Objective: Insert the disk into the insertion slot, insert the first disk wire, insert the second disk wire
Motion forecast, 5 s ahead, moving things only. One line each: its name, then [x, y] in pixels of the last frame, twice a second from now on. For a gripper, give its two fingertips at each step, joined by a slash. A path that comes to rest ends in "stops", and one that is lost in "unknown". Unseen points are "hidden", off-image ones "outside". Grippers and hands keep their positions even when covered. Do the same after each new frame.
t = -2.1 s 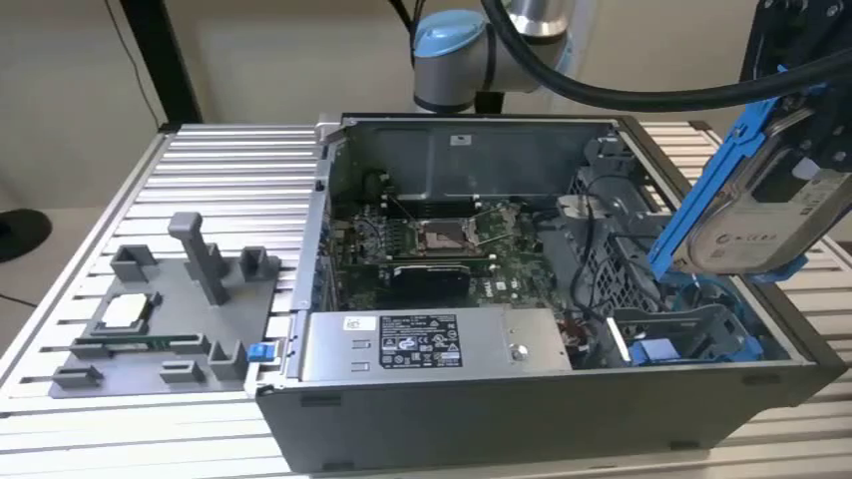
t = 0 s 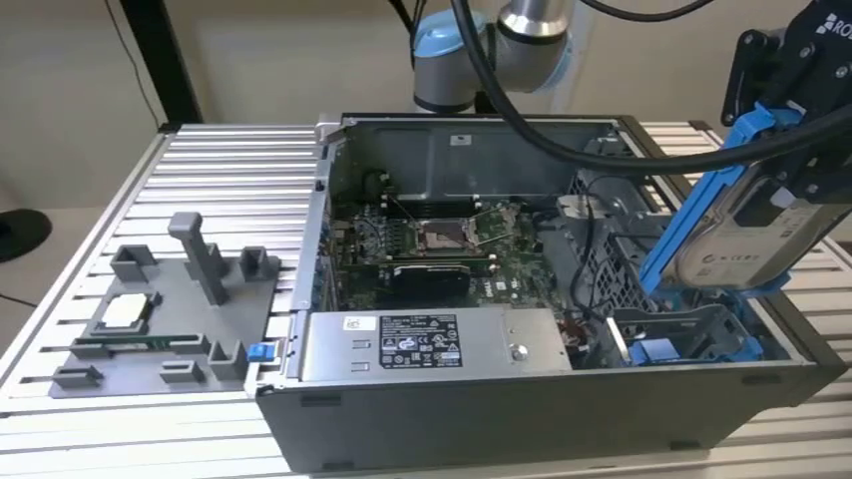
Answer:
hard disk in blue caddy: [760, 208] [759, 210] [757, 213] [755, 216] [754, 218] [752, 221] [750, 225] [748, 227] stops
gripper: [745, 211]/[745, 211] [744, 213]/[744, 213] [742, 214]/[742, 214] [740, 218]/[740, 218] [738, 220]/[738, 220] [737, 222]/[737, 222] [735, 225]/[735, 225] [733, 227]/[733, 227] stops

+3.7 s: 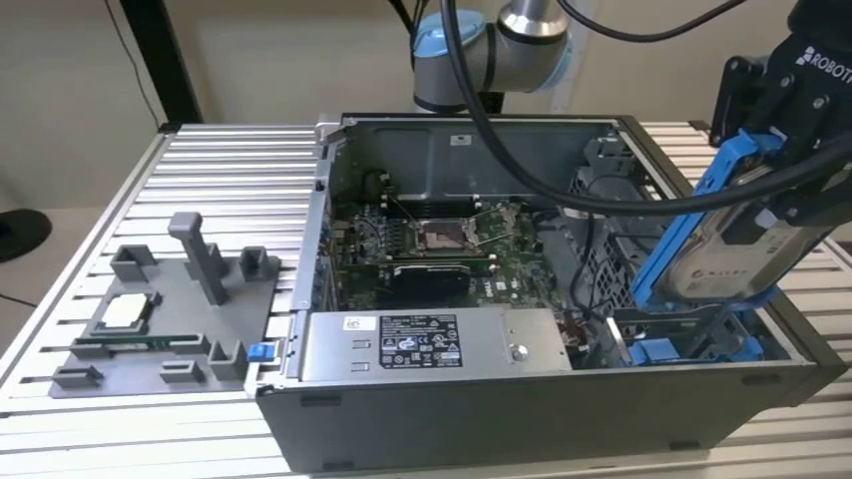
hard disk in blue caddy: [747, 228] [746, 229] [745, 231] [745, 232] [743, 234] [743, 235] [742, 237] [738, 240] [737, 243] stops
gripper: [732, 228]/[732, 228] [731, 230]/[731, 230] [730, 231]/[730, 231] [730, 232]/[730, 232] [728, 234]/[728, 234] [728, 235]/[728, 235] [726, 237]/[726, 237] [724, 240]/[724, 240] stops

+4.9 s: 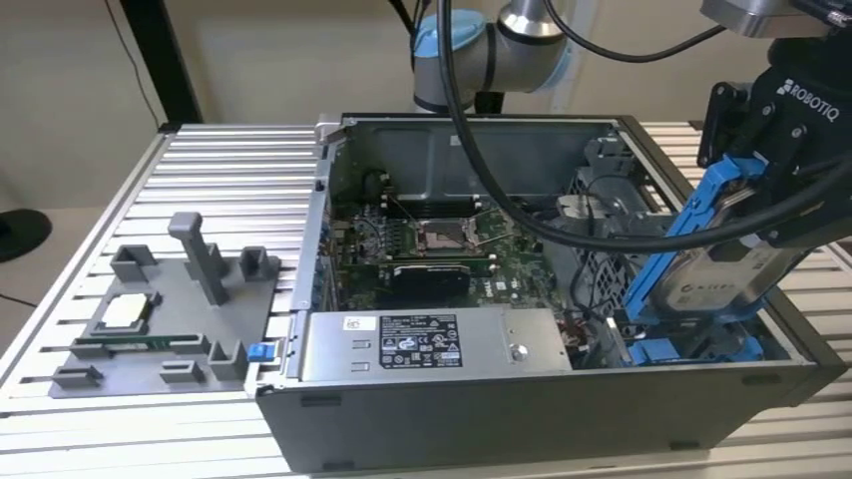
hard disk in blue caddy: [735, 246] [731, 251] [727, 256] [724, 261] [721, 265] [718, 269] [715, 273] [711, 279] [707, 286] [702, 292] [702, 293]
gripper: [720, 245]/[720, 245] [718, 248]/[718, 248] [716, 253]/[716, 253] [715, 260]/[715, 260] [711, 264]/[711, 264] [708, 268]/[708, 268] [706, 271]/[706, 271] [700, 279]/[700, 279] [696, 286]/[696, 286] [691, 293]/[691, 293] [690, 294]/[690, 294]

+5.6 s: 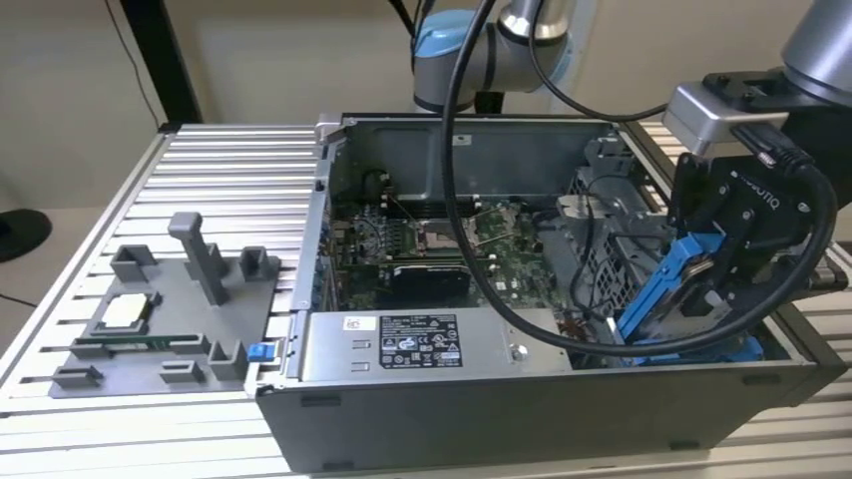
hard disk in blue caddy: [703, 298] [704, 299] [704, 299] [704, 299] [703, 298] [703, 297] [703, 294] [702, 294] [698, 299] [689, 312] [679, 327]
gripper: [684, 281]/[702, 304] [670, 247]/[732, 328] [670, 247]/[732, 328] [690, 294]/[690, 294] [690, 294]/[690, 294] [690, 294]/[690, 294] [691, 289]/[691, 289] [690, 289]/[690, 289] [686, 295]/[686, 295] [679, 284]/[695, 307] [666, 249]/[724, 330]

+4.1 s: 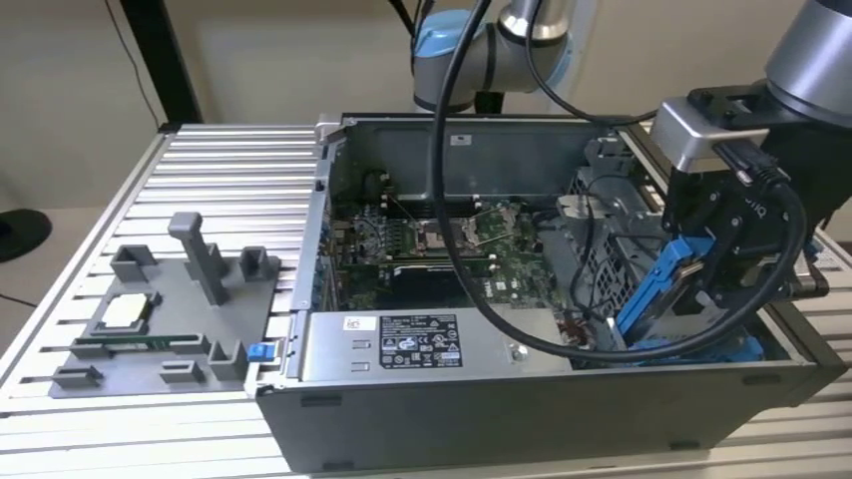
hard disk in blue caddy: [698, 299] [687, 315] [677, 330] [666, 346] [658, 358] stops
gripper: [686, 296]/[686, 296] [665, 251]/[723, 332] [667, 247]/[726, 329] [674, 237]/[734, 318] [677, 231]/[740, 312] [684, 219]/[749, 300] [685, 215]/[751, 296] [685, 215]/[751, 296] [684, 214]/[750, 294] [683, 212]/[748, 291] [679, 207]/[742, 285]

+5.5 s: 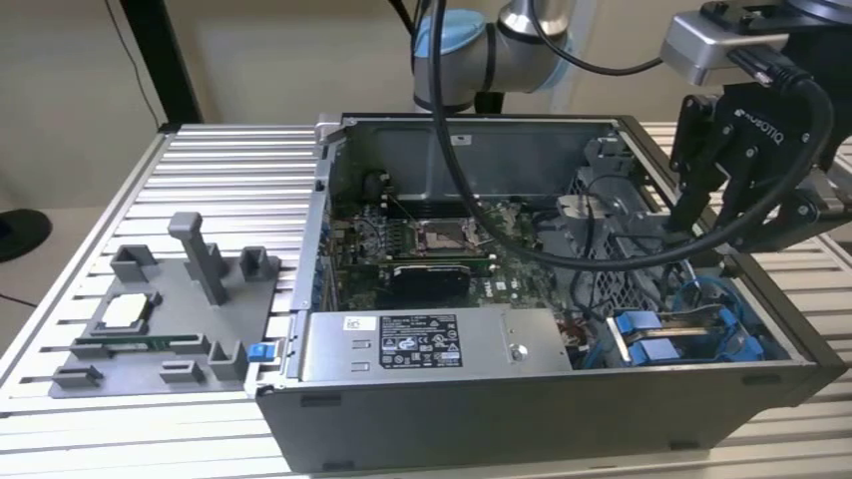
gripper: [675, 200]/[736, 275] [670, 195]/[729, 266] [667, 197]/[728, 263] [664, 201]/[728, 266] [660, 203]/[725, 265] [657, 201]/[722, 261] stops

